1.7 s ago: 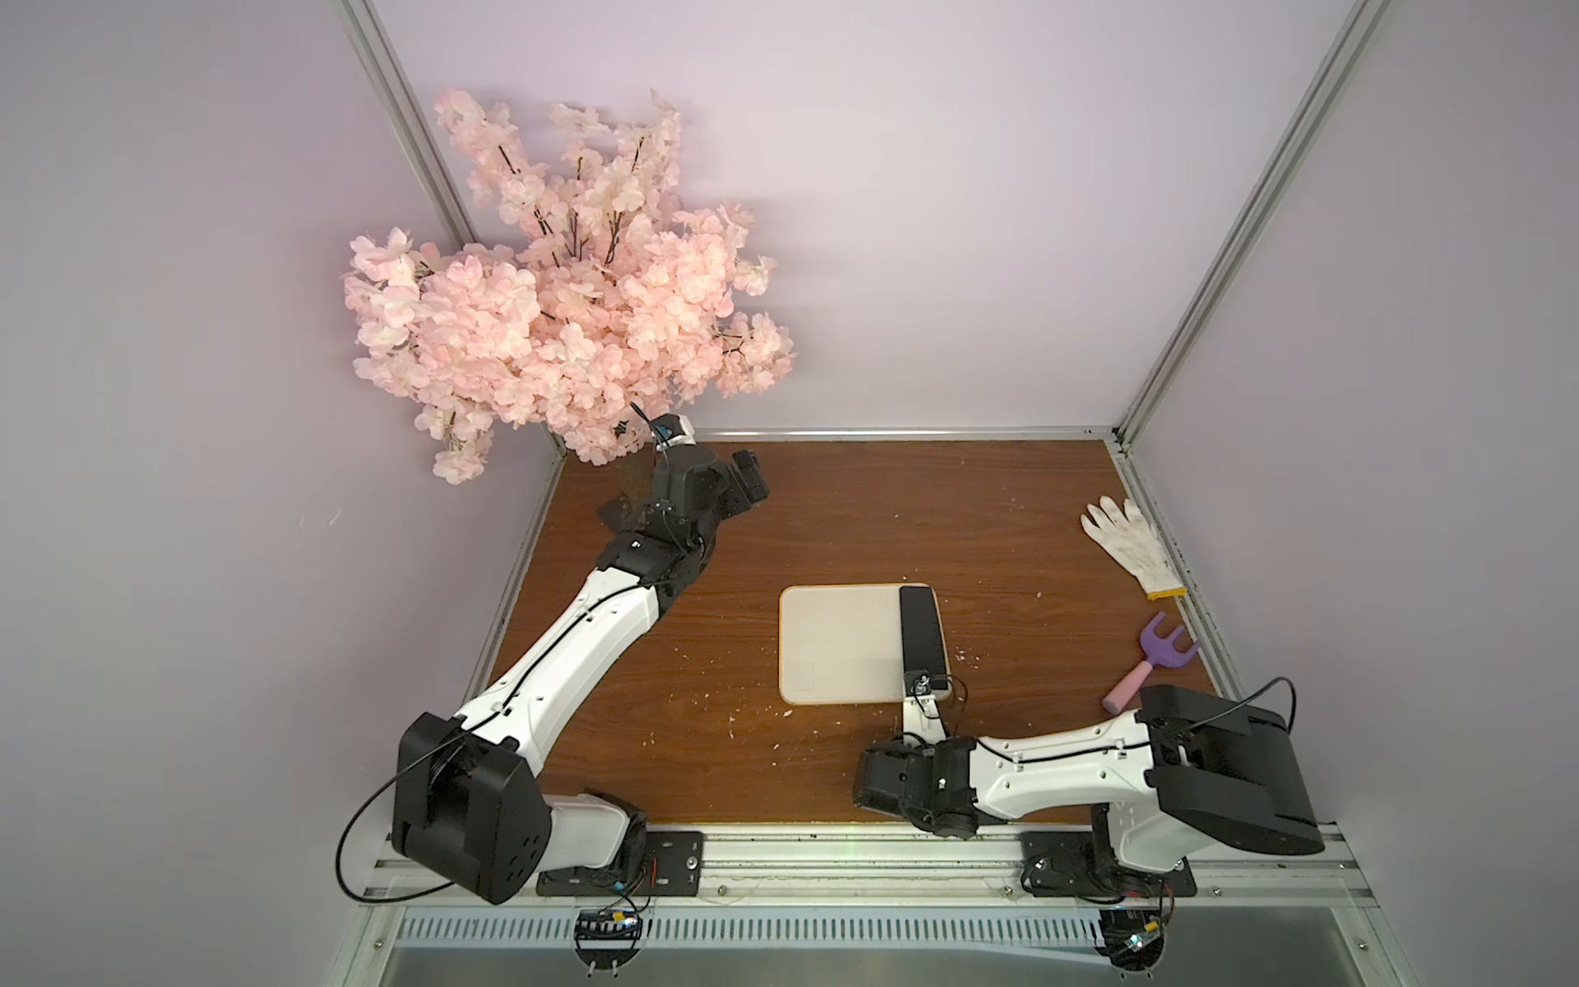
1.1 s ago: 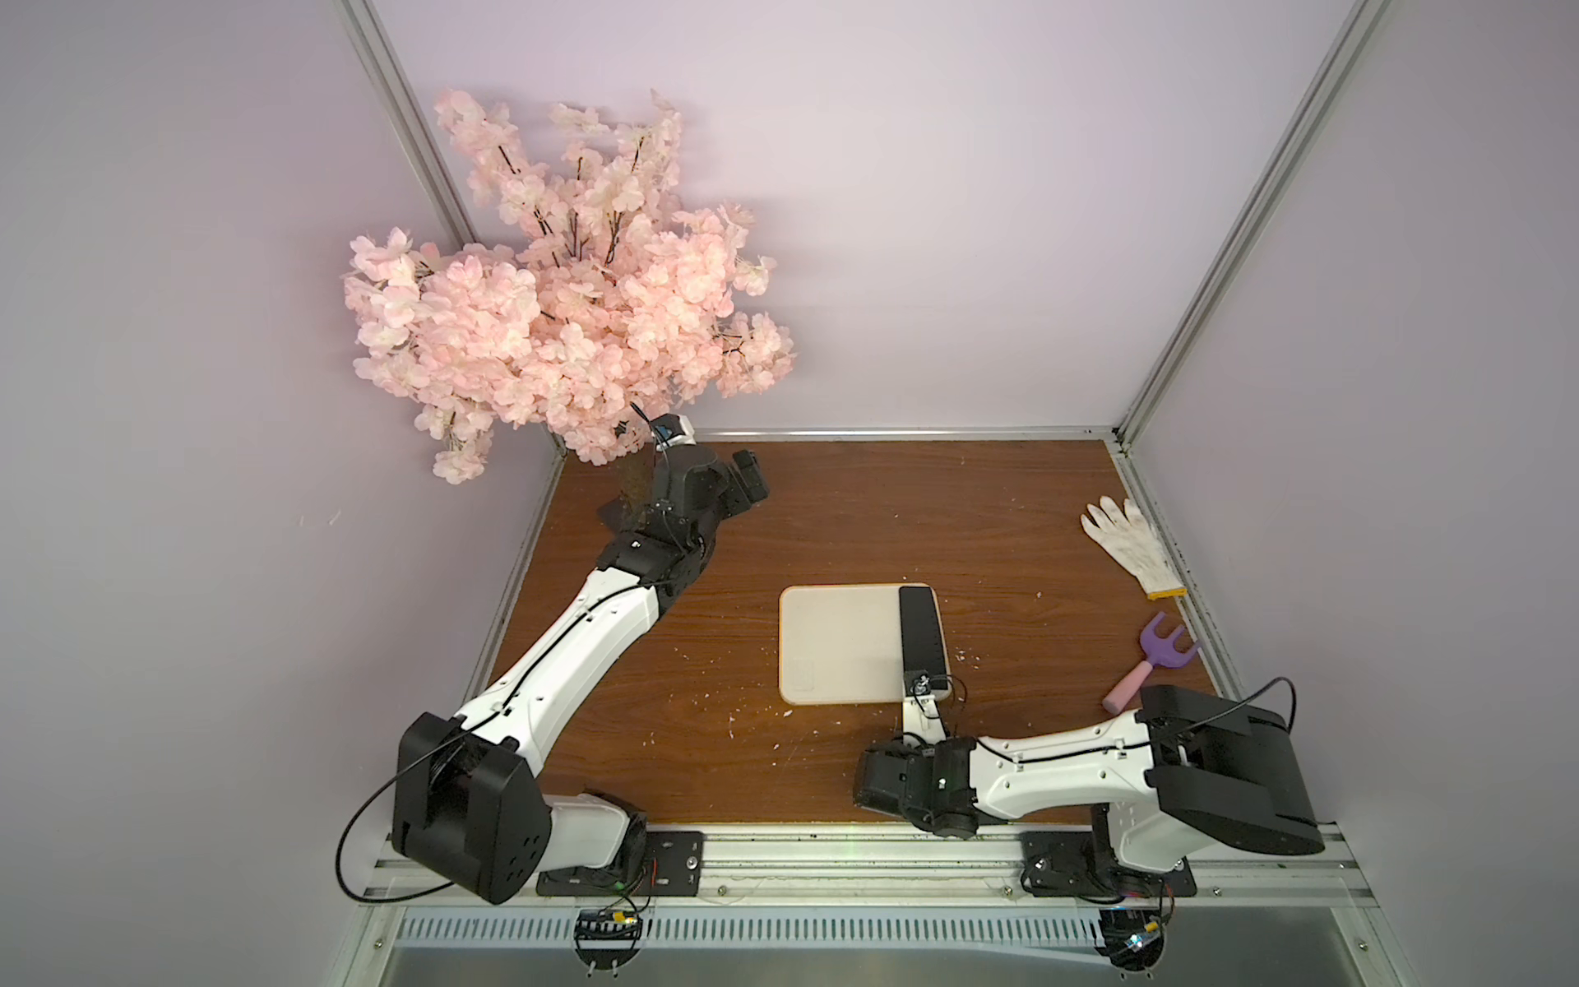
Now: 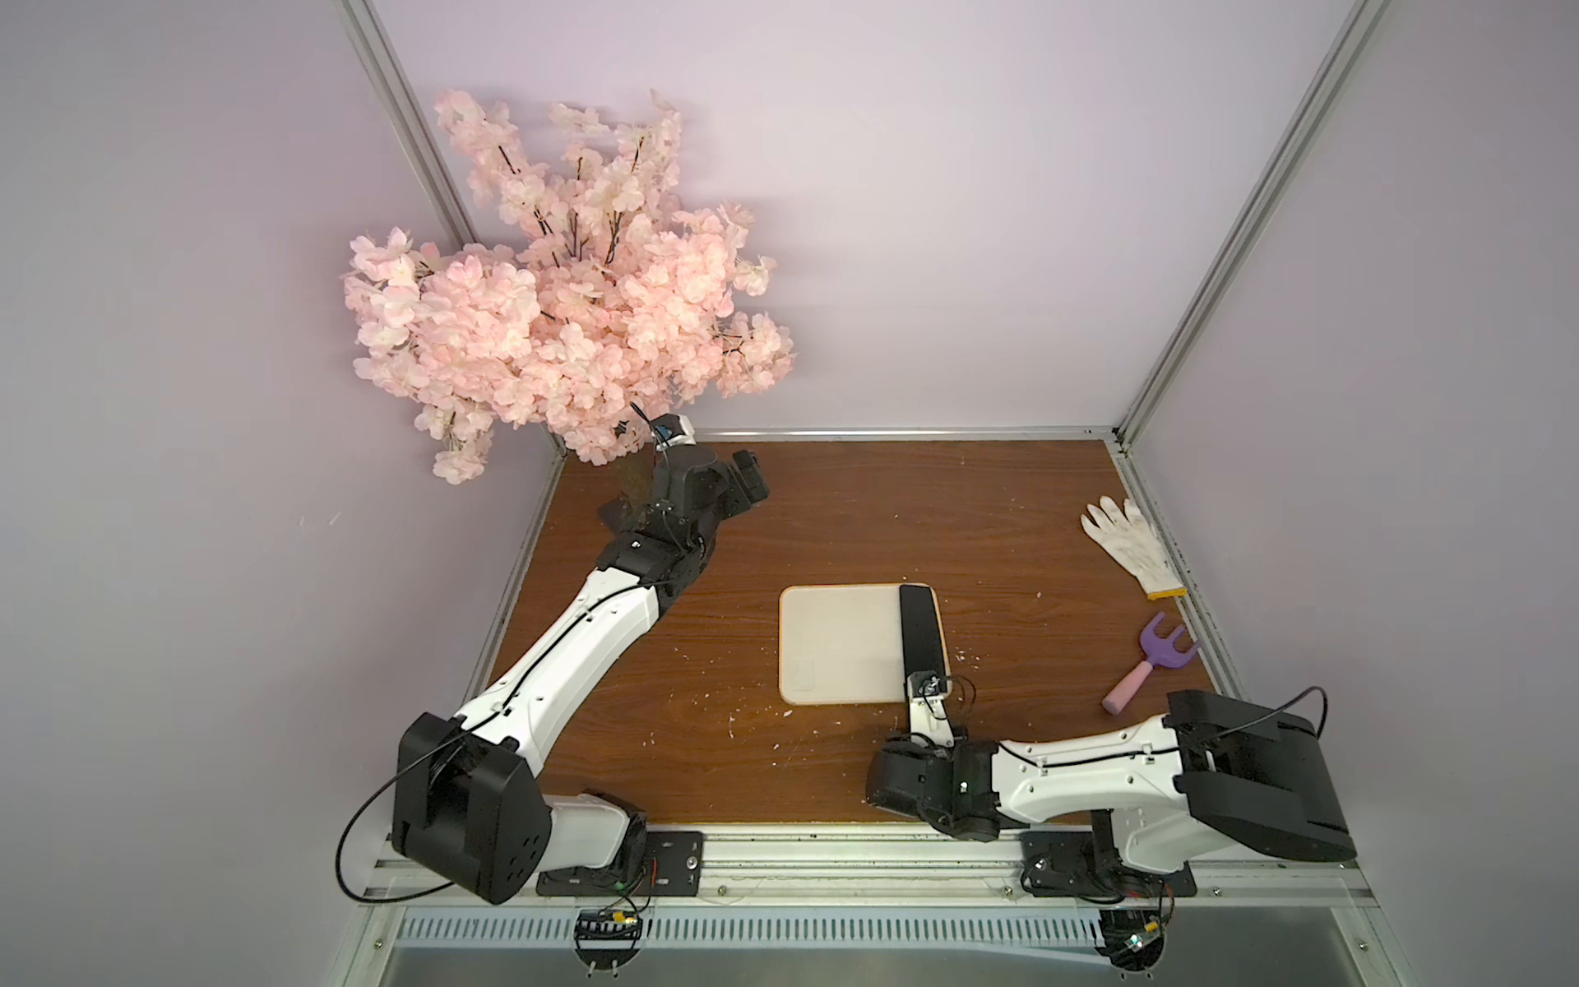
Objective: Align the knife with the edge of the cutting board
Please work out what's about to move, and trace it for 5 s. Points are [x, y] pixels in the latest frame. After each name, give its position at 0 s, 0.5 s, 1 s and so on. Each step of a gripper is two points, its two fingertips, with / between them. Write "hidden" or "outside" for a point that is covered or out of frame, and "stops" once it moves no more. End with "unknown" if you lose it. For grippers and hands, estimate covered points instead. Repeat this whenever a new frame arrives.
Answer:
robot's left gripper: [694, 478]/[750, 456] [698, 478]/[754, 457] [732, 485]/[792, 475] [750, 573]/[805, 569] [783, 610]/[837, 609] [803, 620]/[857, 620] [829, 626]/[882, 627] [846, 634]/[898, 635] stops

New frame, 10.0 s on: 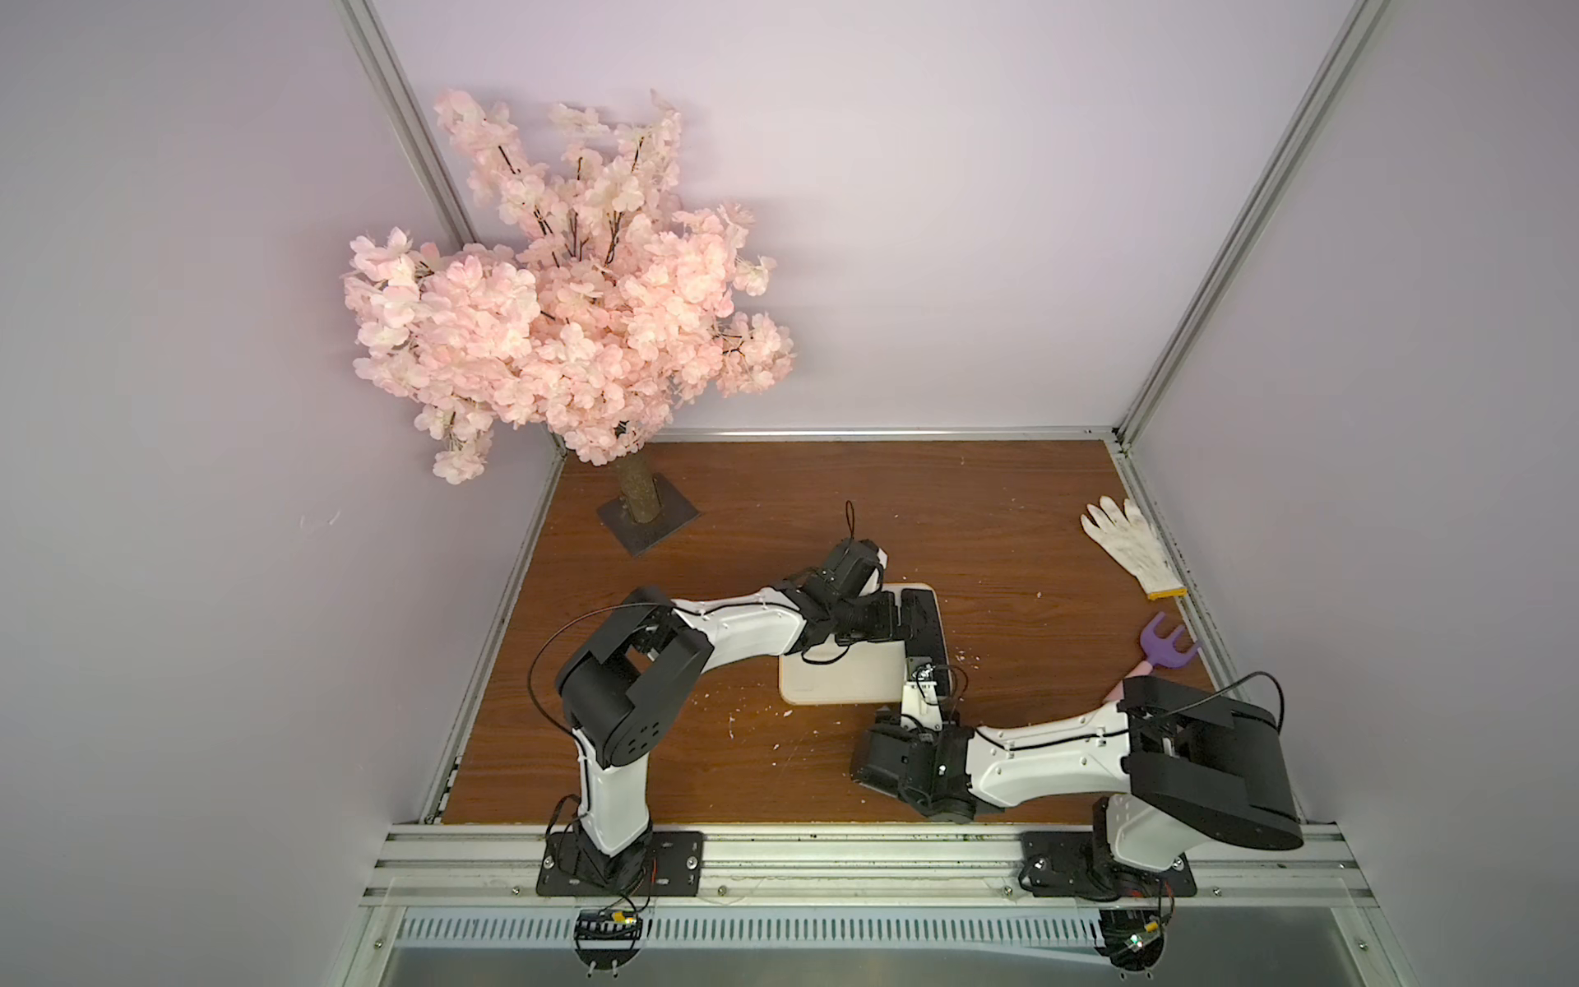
robot's left gripper: [881, 628]/[930, 624] [871, 607]/[921, 604] [813, 547]/[869, 543] [666, 491]/[726, 469] [608, 531]/[669, 504] [568, 571]/[627, 544] [586, 556]/[648, 541] [599, 566]/[659, 554] [617, 572]/[675, 566] [630, 570]/[688, 569] [616, 569]/[675, 562]
robot's right gripper: [892, 710]/[936, 710] [886, 707]/[946, 704] [926, 651]/[986, 647] [962, 561]/[1023, 560] [1029, 526]/[1088, 538] [1072, 544]/[1131, 563] [1083, 565]/[1144, 585] [1087, 570]/[1151, 590] [1102, 576]/[1167, 600] [1094, 571]/[1161, 591] [1031, 585]/[1092, 584]

